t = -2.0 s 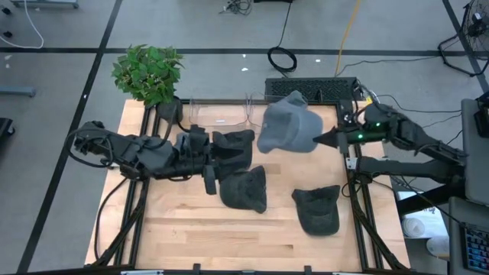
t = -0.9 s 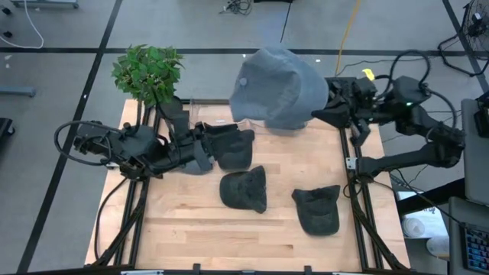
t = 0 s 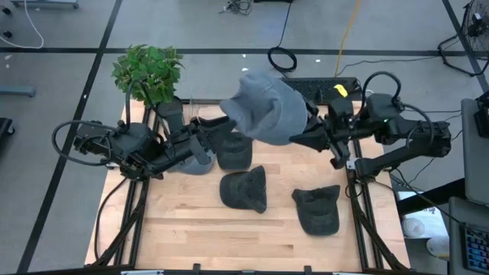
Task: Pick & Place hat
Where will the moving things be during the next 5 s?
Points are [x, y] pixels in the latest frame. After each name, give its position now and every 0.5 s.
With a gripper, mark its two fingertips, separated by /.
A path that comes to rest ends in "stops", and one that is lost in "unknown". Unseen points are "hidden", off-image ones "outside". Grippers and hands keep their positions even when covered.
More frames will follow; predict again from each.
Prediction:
blue-grey cap: [267, 108] [264, 114] [269, 133] [256, 164] [250, 199] [231, 212] [215, 220] [212, 220] [214, 219] [218, 220] [228, 207]
robot's left gripper: [233, 115]/[236, 120] [235, 119]/[236, 121] [235, 127]/[236, 127] [230, 147]/[230, 148] [230, 176]/[229, 177] [220, 193]/[220, 193] [208, 201]/[208, 202] [208, 201]/[208, 201] [211, 200]/[210, 200] [213, 199]/[213, 200] [221, 186]/[220, 187]
robot's right gripper: [288, 140]/[288, 140] [283, 147]/[283, 147] [301, 175]/[295, 171] [333, 189]/[320, 186] [318, 181]/[309, 179] [296, 164]/[290, 161] [268, 169]/[268, 164] [246, 183]/[245, 177] [239, 194]/[237, 187] [238, 192]/[237, 185] [240, 196]/[239, 189]

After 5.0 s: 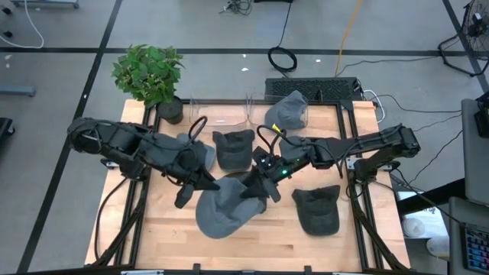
blue-grey cap: [228, 207] [232, 209] [234, 204] [245, 176] [257, 152] [264, 115] [274, 100] [274, 89] [279, 100] [280, 105] [278, 108]
robot's left gripper: [221, 186]/[220, 187] [225, 189]/[225, 189] [225, 188]/[224, 192] [229, 175]/[229, 184] [230, 175]/[231, 183] [232, 170]/[233, 179] [233, 168]/[234, 177] [233, 168]/[234, 177] [232, 170]/[233, 178] stops
robot's right gripper: [240, 196]/[239, 189] [240, 195]/[240, 192] [240, 193]/[240, 193] [257, 169]/[257, 169] [260, 136]/[260, 136] [265, 98]/[265, 98] [268, 80]/[268, 80] [274, 69]/[274, 69] [274, 78]/[274, 78] [273, 90]/[273, 90] [278, 94]/[278, 94]

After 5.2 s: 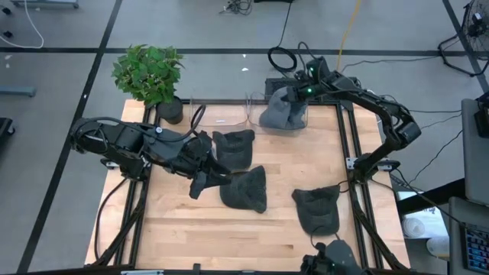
robot's left gripper: [231, 173]/[232, 182] [229, 173]/[231, 182] [229, 174]/[230, 182] [221, 157]/[227, 164] [209, 152]/[217, 158] [204, 149]/[214, 153] [209, 152]/[218, 157] [203, 158]/[211, 162] [205, 158]/[213, 161] [204, 158]/[208, 160] [212, 163]/[212, 163]
robot's right gripper: [281, 98]/[281, 98] [285, 101]/[285, 101] [289, 90]/[294, 90] [296, 101]/[298, 97] [298, 119]/[295, 113] [301, 123]/[296, 117] stops

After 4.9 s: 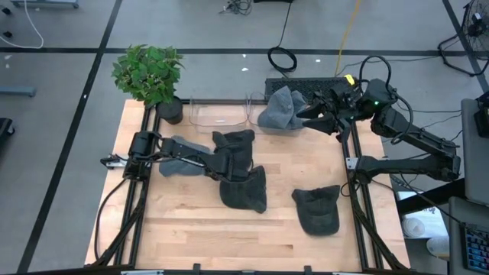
blue-grey cap: [186, 157] [186, 157] [186, 157] [186, 157] [185, 157] [184, 158] [187, 162] [199, 166] [207, 161] [206, 146] [208, 120]
robot's left gripper: [212, 163]/[212, 163] [212, 173]/[214, 174] [201, 162]/[211, 169] [199, 155]/[211, 161] [198, 151]/[208, 157] [201, 154]/[206, 157] [205, 159]/[205, 159] [215, 160]/[215, 160] [205, 148]/[205, 148] [195, 138]/[195, 138] [191, 127]/[192, 127]
robot's right gripper: [303, 122]/[297, 115] [303, 122]/[298, 114] [303, 122]/[298, 115] [303, 126]/[297, 117] [306, 133]/[299, 123] [306, 133]/[299, 124] [307, 134]/[300, 125] [308, 133]/[300, 126] [306, 131]/[299, 128] [292, 135]/[289, 135] [288, 135]/[285, 138]

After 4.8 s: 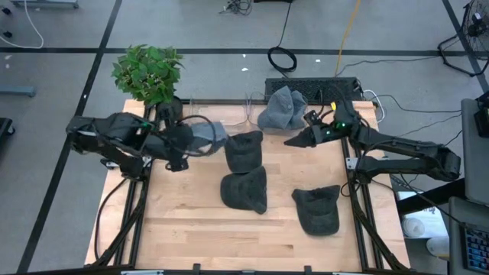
blue-grey cap: [205, 137] [213, 110] [221, 102] [225, 104] [225, 105] [226, 104] [232, 107] [238, 109] [238, 109] [239, 109] [258, 99]
robot's left gripper: [192, 135]/[192, 135] [191, 121]/[191, 122] [201, 123]/[201, 123] [204, 125]/[204, 125] [204, 126]/[204, 126] [204, 126]/[204, 126] [204, 125]/[203, 126] [208, 133]/[208, 133] [208, 133]/[208, 133] [206, 127]/[206, 127] [200, 123]/[200, 130]
robot's right gripper: [286, 141]/[284, 142] [289, 130]/[286, 133] [289, 109]/[285, 109] [290, 89]/[281, 86] [278, 68]/[273, 68] [267, 78]/[268, 75] [264, 90]/[271, 84] [264, 90]/[269, 87] [262, 98]/[267, 95] [259, 91]/[259, 91] [267, 85]/[268, 84]

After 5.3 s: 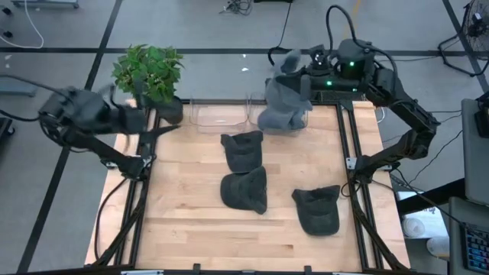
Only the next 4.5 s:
blue-grey cap: [287, 86] [275, 106] [275, 97] [271, 91] [272, 90] [274, 97] [273, 105] stops
robot's left gripper: [181, 109]/[182, 126] [154, 104]/[152, 125] [152, 108]/[150, 126] stops
robot's right gripper: [276, 80]/[277, 79] [277, 81]/[277, 81] [270, 72]/[271, 72] [267, 69]/[268, 68] [272, 63]/[273, 62] [266, 72]/[267, 72] [264, 81]/[265, 80] [260, 100]/[261, 99] [275, 100]/[278, 99] [272, 86]/[277, 85]

